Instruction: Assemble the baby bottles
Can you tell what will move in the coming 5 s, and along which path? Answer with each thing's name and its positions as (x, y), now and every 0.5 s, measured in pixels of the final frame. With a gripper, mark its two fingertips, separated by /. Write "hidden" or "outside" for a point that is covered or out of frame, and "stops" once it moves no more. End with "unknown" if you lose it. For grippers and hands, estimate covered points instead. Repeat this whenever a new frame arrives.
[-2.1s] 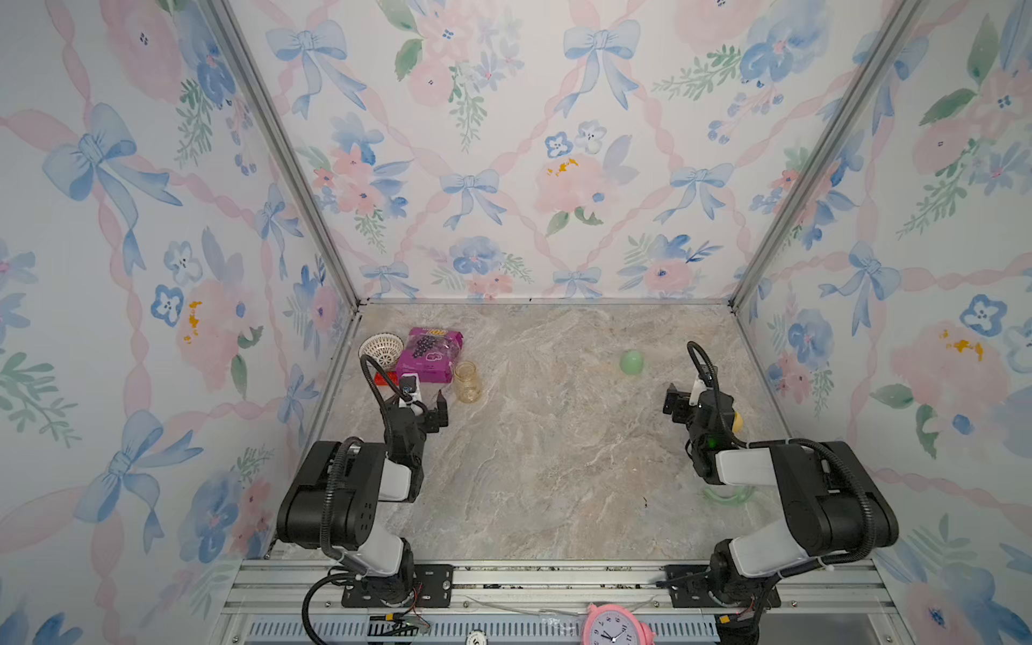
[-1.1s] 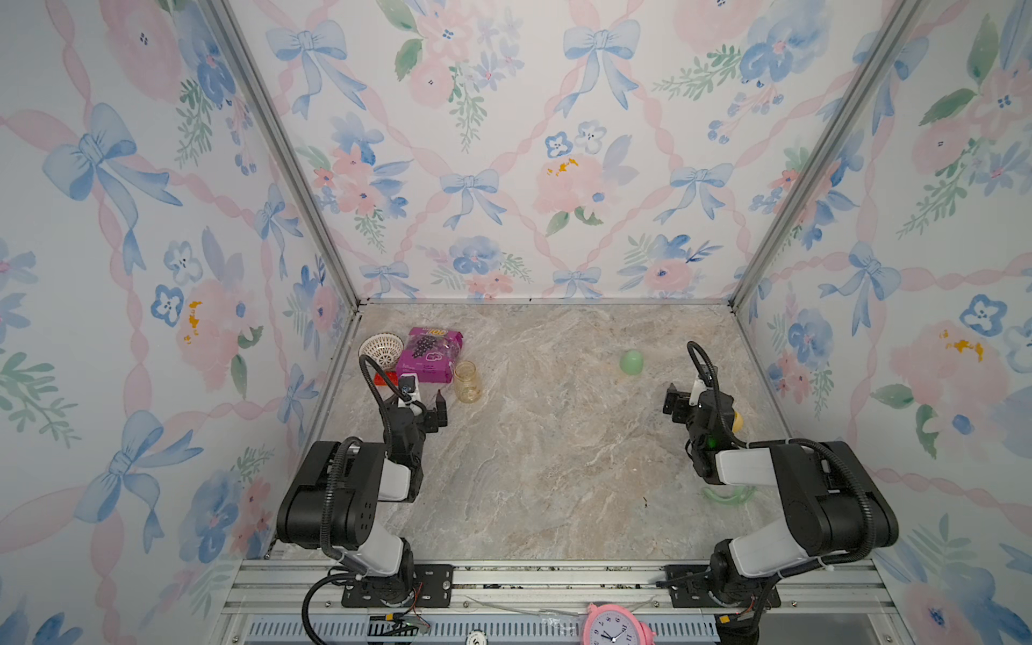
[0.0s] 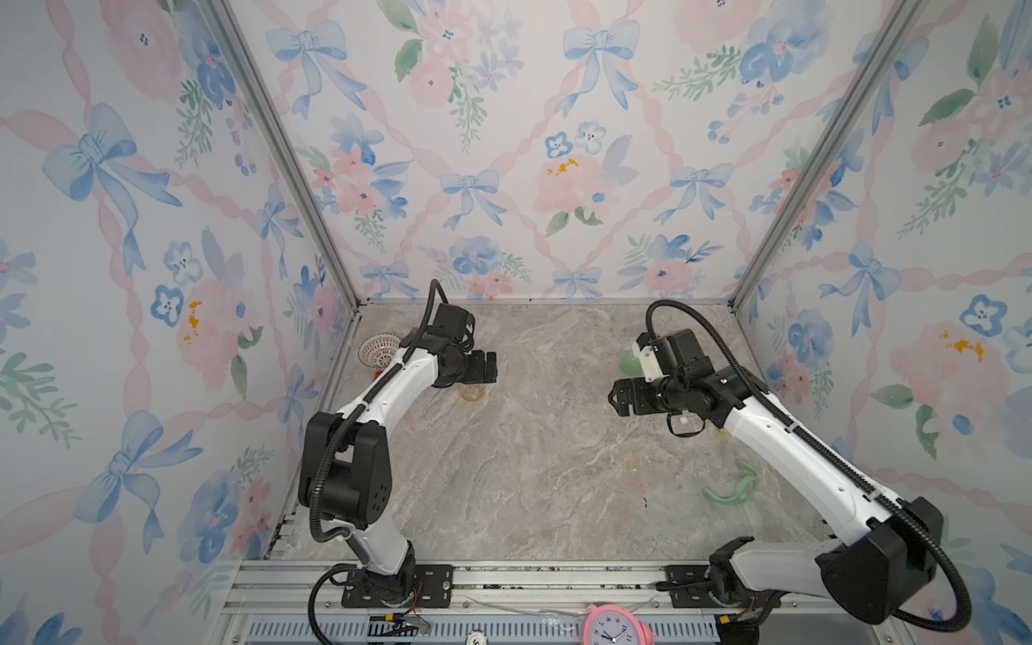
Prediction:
clear amber baby bottle: (471, 382) (474, 381) (477, 383) (531, 417) (590, 458) stops
green handle ring: (734, 487) (734, 487) (734, 487) (734, 487) (734, 487) (731, 488) (694, 436) (651, 396) (605, 416) (591, 430) (600, 437)
robot's left gripper: (458, 377)/(495, 373) (453, 371)/(488, 369) (464, 376)/(488, 377) (584, 435)/(606, 451) (579, 437)/(611, 462) (575, 407)/(613, 430) (505, 401)/(547, 410) (480, 396)/(519, 392) (529, 394)/(562, 394) (548, 418)/(582, 417) (546, 415)/(581, 412)
robot's right gripper: (611, 397)/(650, 394) (614, 403)/(653, 400) (615, 402)/(655, 399) (698, 452)/(740, 480) (707, 476)/(740, 515) (708, 487)/(727, 513) (716, 496)/(721, 502) (676, 396)/(684, 394) (621, 410)/(627, 407) (614, 421)/(620, 418) (626, 426)/(633, 423)

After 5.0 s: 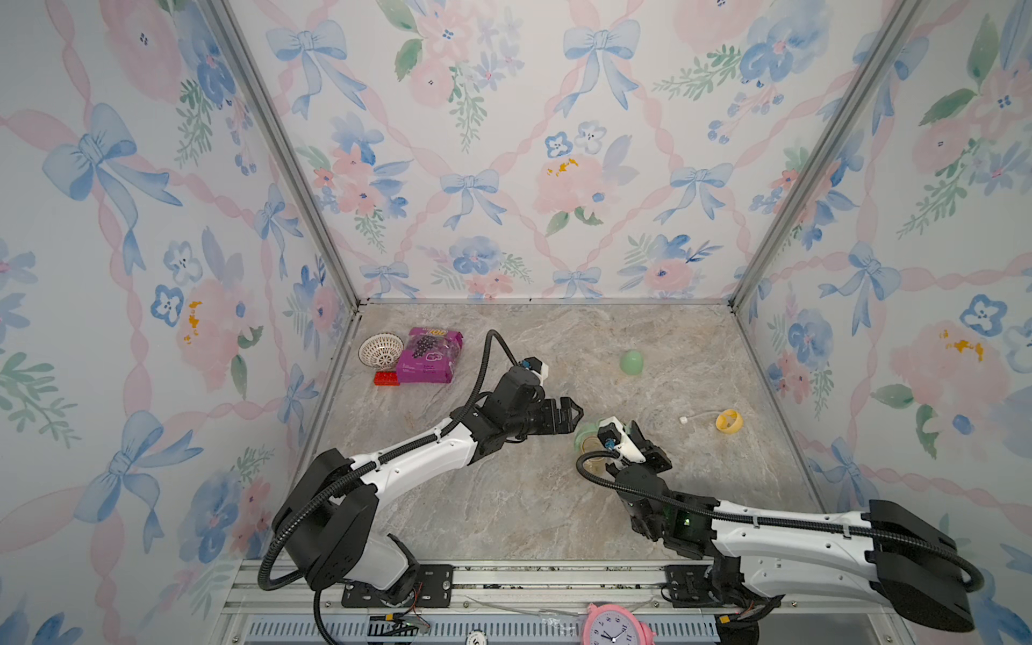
green handle ring: (600, 437) (601, 440) (600, 443) (599, 440) (597, 435) (596, 435) (595, 435) (599, 421) (606, 406) (592, 448) (593, 458)
robot's left gripper: (546, 415)/(581, 412) (540, 412)/(575, 408) (539, 413)/(574, 409) (538, 415)/(574, 411) (538, 416)/(574, 412) (531, 411)/(567, 407) (518, 412)/(553, 407) (511, 416)/(546, 410) (511, 417)/(545, 411) (526, 423)/(561, 421) (538, 424)/(573, 422)
robot's right gripper: (626, 426)/(633, 423) (627, 436)/(634, 436) (625, 439)/(632, 439) (612, 443)/(642, 441) (602, 446)/(645, 444) (673, 411)/(717, 431) (620, 446)/(643, 449) (624, 446)/(627, 446) (621, 405)/(624, 404) (613, 436)/(616, 435) (615, 448)/(618, 447)

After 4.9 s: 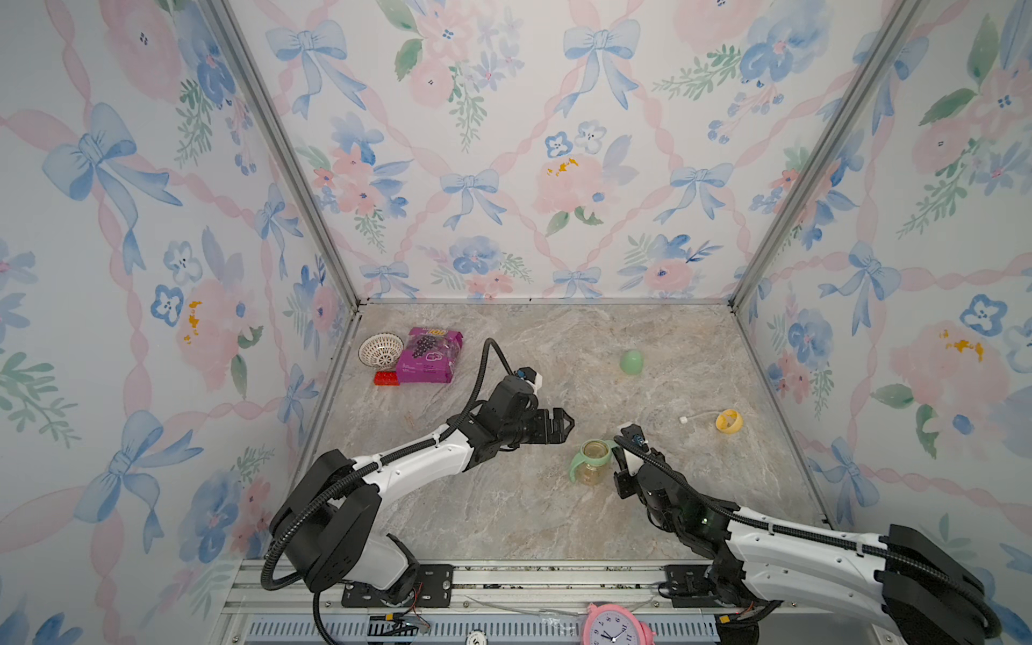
clear amber baby bottle: (593, 464) (593, 466) (593, 466) (593, 466) (593, 466) (593, 466) (594, 466) (596, 462) (592, 449) (572, 432) (564, 442)
green handle ring: (593, 458) (593, 462) (593, 463) (593, 463) (593, 463) (593, 463) (594, 463) (596, 462) (594, 449) (584, 431) (579, 435)
robot's left gripper: (537, 424)/(573, 423) (540, 422)/(575, 421) (541, 419)/(576, 417) (538, 418)/(573, 417) (514, 409)/(549, 407) (506, 419)/(541, 418) (495, 419)/(530, 418) (489, 429)/(524, 428) (504, 423)/(537, 425) (538, 432)/(561, 466) (555, 427)/(571, 473)
robot's right gripper: (615, 447)/(618, 445) (616, 453)/(624, 450) (617, 458)/(649, 450) (638, 447)/(679, 454) (589, 434)/(627, 461) (581, 449)/(618, 476) (578, 460)/(612, 481) (587, 461)/(612, 470) (577, 450)/(603, 450) (570, 433)/(591, 420) (567, 447)/(584, 432)

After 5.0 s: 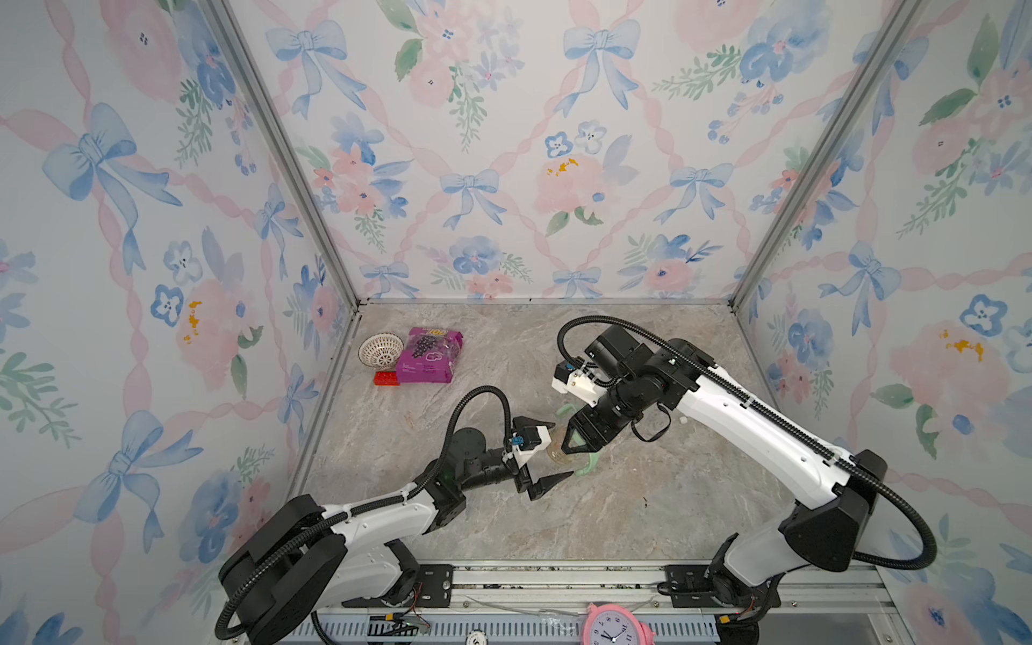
clear amber baby bottle: (564, 442) (561, 448) (559, 450) (556, 442) (543, 422) (540, 419) (539, 421) (539, 421) (539, 421) (545, 419) (566, 411)
green handle ring: (579, 435) (575, 441) (573, 443) (568, 439) (552, 418) (547, 416) (545, 416) (545, 416) (545, 416) (553, 413) (575, 405)
yellow nipple collar with straw: hidden hidden hidden hidden (729, 421) (729, 421) (729, 421) (728, 420) (720, 412) (688, 387) (651, 345)
robot's left gripper: (555, 427)/(571, 473) (564, 424)/(578, 471) (569, 436)/(577, 472) (562, 427)/(573, 462) (546, 410)/(561, 442) (542, 405)/(559, 439) (540, 406)/(557, 439) (539, 407)/(557, 439) (539, 407)/(557, 439) (540, 408)/(558, 440) (571, 398)/(589, 427)
robot's right gripper: (567, 447)/(584, 432) (564, 458)/(580, 440) (561, 460)/(577, 442) (554, 440)/(585, 418) (623, 381)/(661, 386) (716, 399)/(739, 417) (739, 400)/(756, 414) (732, 412)/(744, 423) (734, 417)/(738, 420) (709, 396)/(712, 397) (663, 325)/(666, 323)

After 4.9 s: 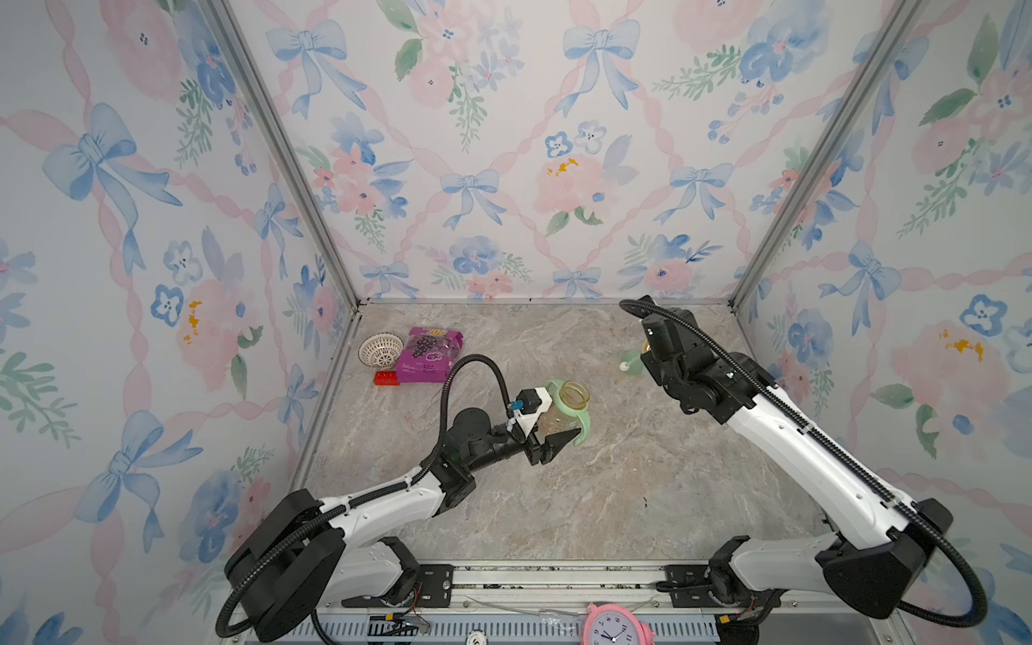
clear amber baby bottle: (561, 413) (576, 405) stops
green handle ring: (571, 406) (584, 401) (586, 396) stops
yellow nipple collar with straw: (651, 345) hidden (624, 313) (617, 316) (613, 319) (609, 333) (602, 353) (599, 363) (600, 371) (597, 378) (597, 380)
robot's left gripper: (561, 401)/(579, 430) (578, 394)/(595, 422) (580, 387)/(598, 416) stops
robot's right gripper: (673, 340)/(676, 339) (650, 299)/(653, 297) (626, 308)/(629, 306) (625, 310)/(628, 308) (623, 313)/(626, 311) (620, 327)/(623, 325) (608, 357)/(613, 351) (593, 392)/(614, 365) (623, 359)/(672, 339) (591, 377)/(627, 378) (588, 381)/(613, 384)

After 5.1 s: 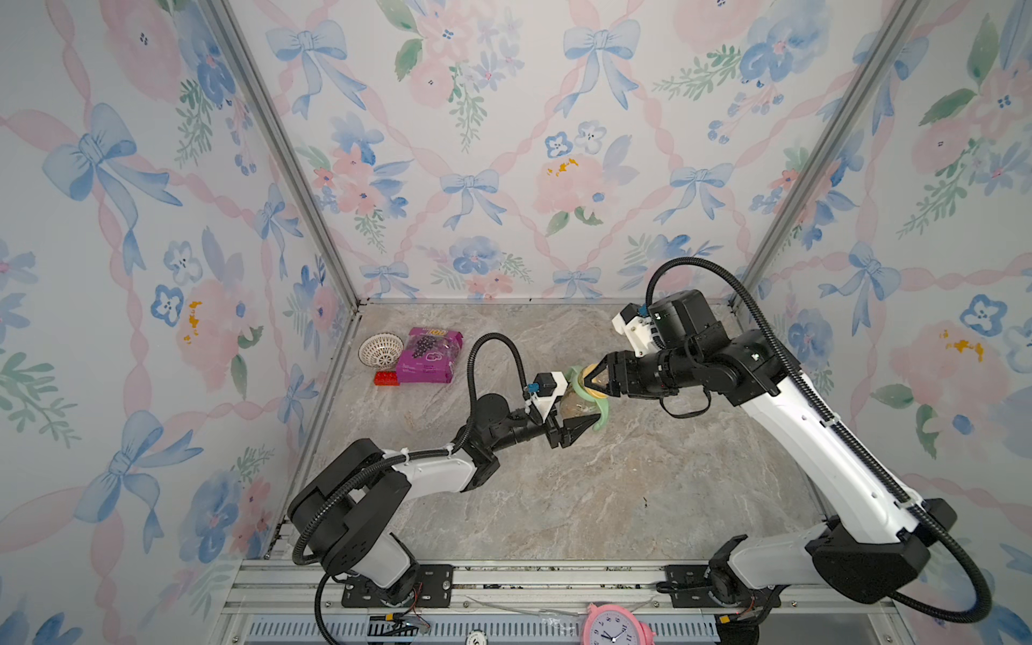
clear amber baby bottle: (577, 403) (579, 409) (580, 415) (582, 422) (584, 437) stops
green handle ring: (590, 393) (592, 401) (594, 408) (597, 416) (598, 434) stops
yellow nipple collar with straw: (597, 381) (599, 388) (601, 395) (605, 406) (603, 419) stops
robot's left gripper: (584, 388)/(599, 416) (586, 392)/(601, 423) (587, 399)/(601, 430) (589, 409)/(601, 441) (593, 429)/(600, 460) (591, 426)/(600, 457) (581, 418)/(595, 449) (577, 414)/(592, 444) (589, 408)/(605, 440) (593, 414)/(602, 447) (597, 423)/(602, 456)
robot's right gripper: (588, 382)/(611, 384) (592, 382)/(614, 383) (592, 395)/(615, 393) (595, 408)/(615, 403) (597, 428)/(613, 419) (596, 426)/(612, 418) (590, 419)/(609, 419) (586, 409)/(607, 419) (594, 399)/(628, 416) (625, 414)/(652, 389) (597, 426)/(610, 394)

